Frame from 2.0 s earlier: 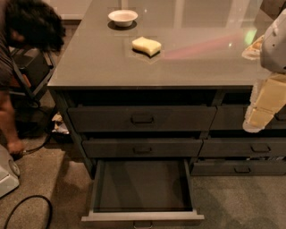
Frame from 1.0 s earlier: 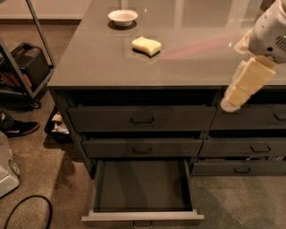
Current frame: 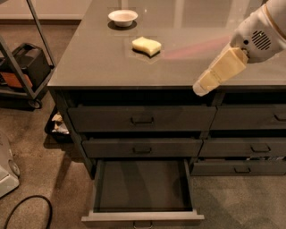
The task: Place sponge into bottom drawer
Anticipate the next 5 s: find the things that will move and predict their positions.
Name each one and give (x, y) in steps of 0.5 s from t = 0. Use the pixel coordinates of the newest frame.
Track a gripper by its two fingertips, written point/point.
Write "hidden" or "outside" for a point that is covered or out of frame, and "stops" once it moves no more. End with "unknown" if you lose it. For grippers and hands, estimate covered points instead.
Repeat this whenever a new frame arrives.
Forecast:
robot gripper: (198, 91)/(222, 53) (186, 77)/(211, 51) (174, 54)/(200, 45) (161, 38)/(185, 36) (156, 33)/(180, 34) (153, 33)/(177, 34) (147, 34)/(171, 35) (141, 34)/(166, 35) (135, 37)/(161, 36) (132, 41)/(158, 38) (130, 44)/(156, 40)

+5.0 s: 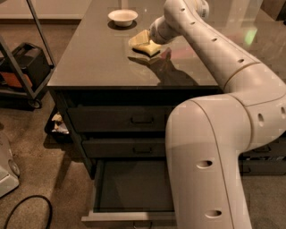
yellow sponge: (147, 47) (145, 46) (139, 46) (140, 45) (144, 42) (151, 52) (159, 69) (162, 88) (163, 93) (165, 99) (167, 104)
metal cart with black power unit: (19, 60) (19, 60) (19, 60) (20, 60) (21, 61) (23, 61) (25, 61) (25, 61) (27, 59) (32, 57) (36, 55)
robot gripper: (130, 44)/(156, 40) (127, 47)/(150, 42) (132, 49)/(142, 42) (134, 48)/(142, 41) (139, 45)/(146, 38) (149, 56)/(154, 48) (158, 75)/(163, 66) (162, 94)/(164, 82) (164, 100)/(166, 87) (165, 106)/(168, 92) (167, 113)/(169, 97)

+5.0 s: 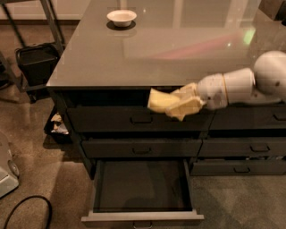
yellow sponge: (167, 104) (152, 141) (139, 174) (133, 186) (134, 184) (136, 181) (138, 178) (139, 180) (139, 182) (139, 185) (139, 187)
metal cart with black power unit: (36, 55) (40, 51) (46, 47) (54, 42) (60, 36) (73, 29) (96, 20) hidden hidden hidden hidden
robot gripper: (167, 113)/(169, 97) (152, 149)/(155, 135) (138, 180)/(141, 168) (132, 191)/(136, 181) (133, 189)/(137, 180) (133, 185)/(138, 178) (134, 181)/(139, 175) (134, 182)/(140, 177) (135, 184)/(141, 179) (135, 187)/(141, 181) (134, 189)/(140, 183)

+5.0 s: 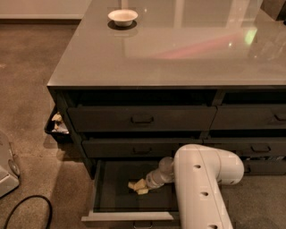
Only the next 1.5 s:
robot gripper: (134, 189)/(140, 183) (134, 190)/(141, 184) (132, 185)/(146, 186) (129, 186)/(145, 184)

